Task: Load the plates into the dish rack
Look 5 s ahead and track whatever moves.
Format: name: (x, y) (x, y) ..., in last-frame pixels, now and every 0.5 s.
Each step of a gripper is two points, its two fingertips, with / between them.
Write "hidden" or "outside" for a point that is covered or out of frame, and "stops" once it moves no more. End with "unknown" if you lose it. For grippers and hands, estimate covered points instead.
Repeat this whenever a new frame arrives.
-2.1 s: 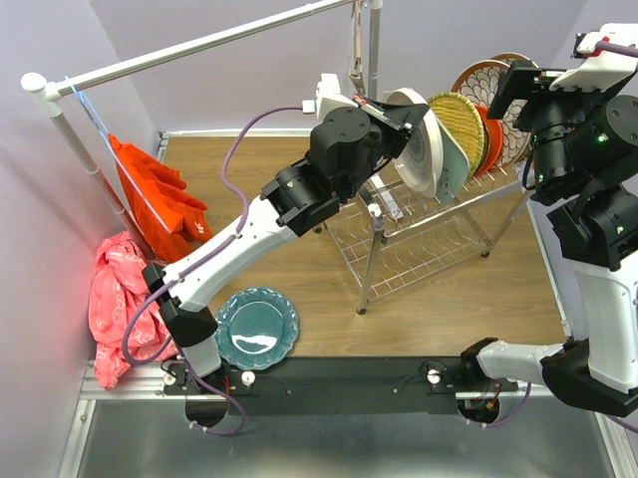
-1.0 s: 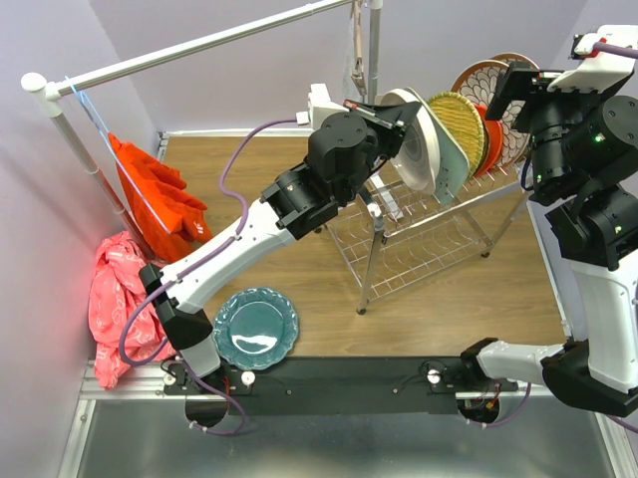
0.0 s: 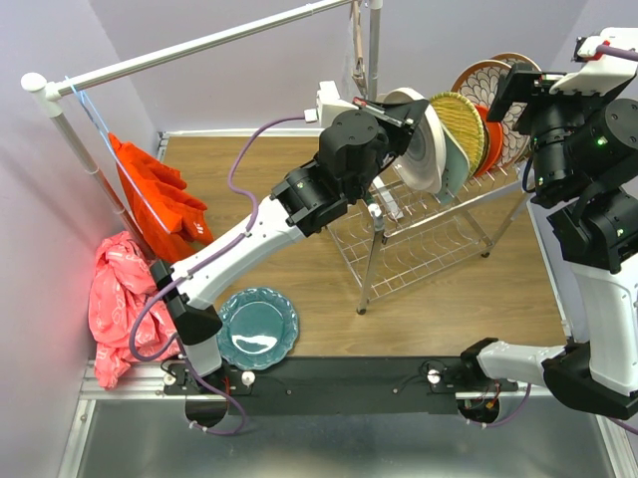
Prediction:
robot's left gripper: (423, 101)/(423, 101) (421, 105)/(421, 105) (419, 116)/(422, 104) (406, 107)/(410, 90) (365, 116)/(376, 100) (303, 187)/(323, 178) (285, 262)/(304, 250) (278, 289)/(302, 274) (279, 297)/(300, 286) (275, 306)/(291, 298) (272, 309)/(288, 303)
robot's right gripper: (505, 71)/(567, 75) (505, 72)/(567, 76) (504, 73)/(565, 77) (503, 74)/(565, 77) (475, 92)/(536, 72) (433, 126)/(481, 86) (430, 133)/(476, 94) (434, 138)/(479, 101) (439, 144)/(486, 108) (442, 146)/(489, 110) (445, 147)/(493, 111)

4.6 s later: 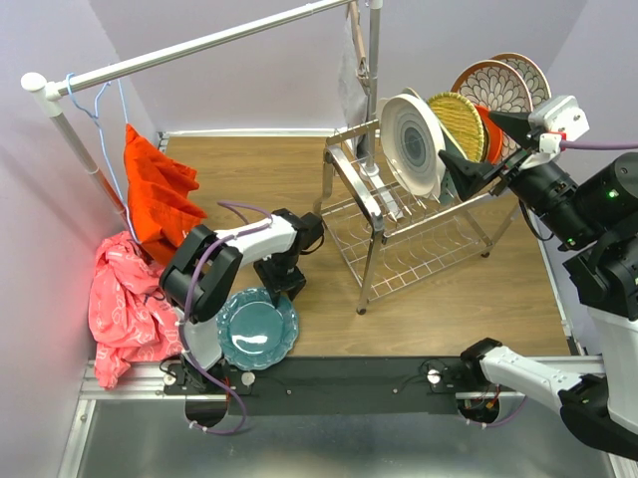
teal scalloped plate: (255, 329) (251, 330) (250, 326) (260, 303) (265, 277) (263, 266) stops
robot's left gripper: (275, 306)/(290, 299) (273, 308)/(288, 303) (272, 310)/(282, 307) (285, 279)/(294, 274) (285, 236)/(285, 236) (278, 248)/(278, 248) (272, 254)/(290, 249) (258, 241)/(278, 236) (263, 265)/(275, 255) (259, 278)/(267, 262) (258, 305)/(269, 287)
robot's right gripper: (442, 146)/(490, 111) (445, 147)/(493, 111) (447, 147)/(495, 111) (447, 146)/(496, 111) (447, 146)/(496, 111) (447, 146)/(496, 111) (448, 147)/(497, 112) (437, 161)/(481, 122) (415, 206)/(440, 152) (411, 213)/(432, 159) (408, 215)/(429, 162)

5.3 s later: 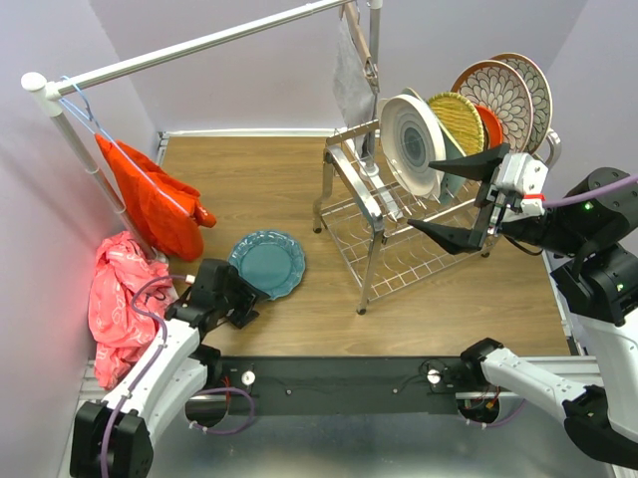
teal scalloped plate: (266, 265) (267, 263) (269, 257) (271, 250) (272, 247) (273, 246) (277, 238) (272, 244) (272, 242) (266, 217) (257, 179)
robot's left gripper: (257, 311)/(268, 294) (256, 301)/(264, 284) (259, 290)/(264, 275) (260, 281)/(265, 266) (261, 274)/(264, 264) (263, 275)/(265, 266) (265, 258)/(265, 258) (257, 265)/(258, 264) (256, 262)/(256, 262) (246, 243)/(247, 242) (233, 209)/(234, 208)
robot's right gripper: (408, 215)/(429, 162) (407, 214)/(428, 161) (408, 211)/(430, 158) (408, 208)/(430, 156) (407, 207)/(429, 155) (409, 204)/(433, 151) (410, 202)/(434, 149) (410, 202)/(434, 148) (410, 202)/(434, 149) (408, 196)/(432, 142) (399, 182)/(421, 132)

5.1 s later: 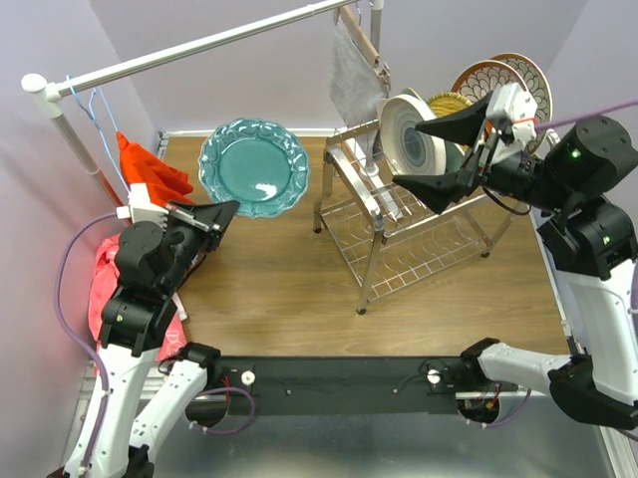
teal scalloped plate: (254, 168) (260, 129) (282, 105) (302, 96) (319, 96) (331, 91) (360, 84) (395, 84) (407, 108) (410, 116) (406, 123)
robot's left gripper: (235, 200)/(235, 199) (235, 169)/(235, 168) (253, 146)/(253, 145) (263, 136)/(263, 136) (286, 137)/(286, 137) (284, 133)/(285, 131) (252, 134)/(258, 130) (234, 158)/(244, 151) (241, 165)/(252, 157) (243, 165)/(254, 156) (245, 169)/(256, 160)
robot's right gripper: (394, 173)/(416, 124) (367, 146)/(383, 109) (353, 125)/(365, 106) (348, 106)/(363, 102) (349, 98)/(353, 99) (356, 91)/(358, 90) (372, 82)/(376, 78) (432, 82)/(439, 78) (429, 109)/(437, 105) (434, 112)/(442, 108) (428, 121)/(436, 116)

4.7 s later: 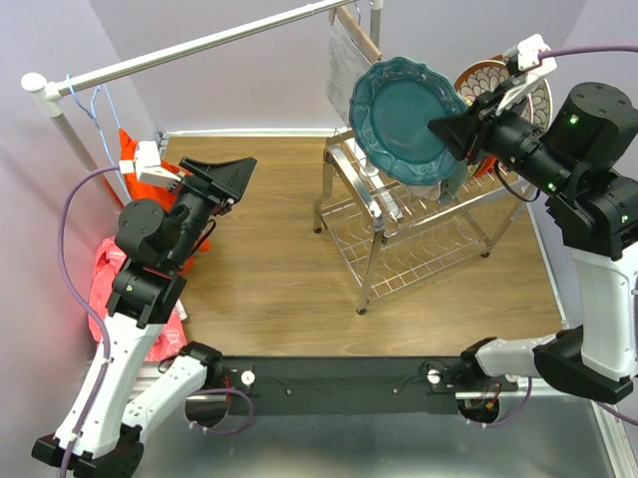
teal scalloped plate: (409, 122) (405, 123) (398, 120) (391, 117) (386, 116) (383, 118) (381, 121) (380, 127) (377, 134) (377, 132) (378, 127)
robot's left gripper: (243, 166)/(253, 157) (246, 171)/(257, 161) (245, 176)/(256, 167) (253, 159)/(266, 154) (276, 113)/(295, 125) (311, 94)/(325, 104) (343, 102)/(343, 79) (362, 119)/(371, 83) (361, 124)/(367, 95) (356, 119)/(359, 102) (359, 106)/(359, 103)
robot's right gripper: (431, 118)/(439, 113) (427, 118)/(435, 113) (419, 122)/(426, 117) (403, 126)/(411, 121) (416, 109)/(425, 103) (410, 113)/(418, 106) (398, 115)/(406, 107) (396, 119)/(404, 110) (391, 129)/(398, 120) (392, 131)/(399, 121) (395, 127)/(402, 117)

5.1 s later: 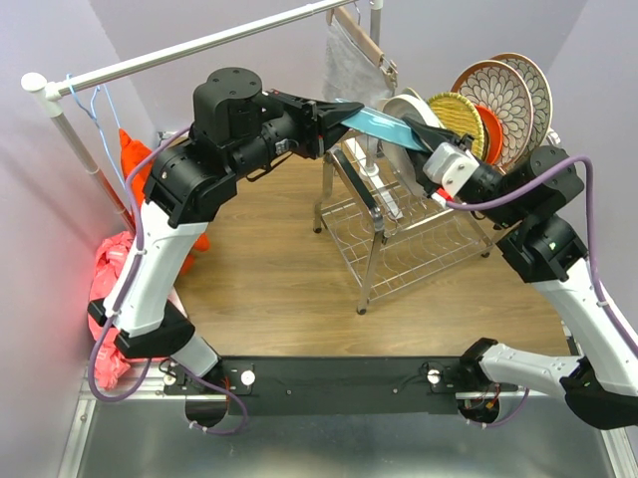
teal scalloped plate: (378, 126) (362, 130) (350, 132) (359, 132) (363, 140) (370, 146) (374, 149) (380, 155) (379, 155) (375, 155) (364, 149)
robot's left gripper: (357, 107)/(357, 104) (345, 115)/(345, 112) (339, 117)/(340, 114) (355, 114)/(356, 111) (356, 126)/(356, 123) (368, 130)/(369, 127) (371, 132)/(372, 130) (376, 139)/(377, 136) (375, 137)/(376, 134) (372, 137)/(373, 135) (356, 131)/(357, 128)
robot's right gripper: (394, 128)/(402, 117) (381, 153)/(405, 114) (408, 169)/(445, 118) (435, 117)/(484, 76) (477, 73)/(529, 60) (484, 83)/(534, 73) (478, 91)/(527, 81) (480, 96)/(529, 86) (482, 102)/(530, 92) (483, 106)/(530, 96) (483, 111)/(530, 101)

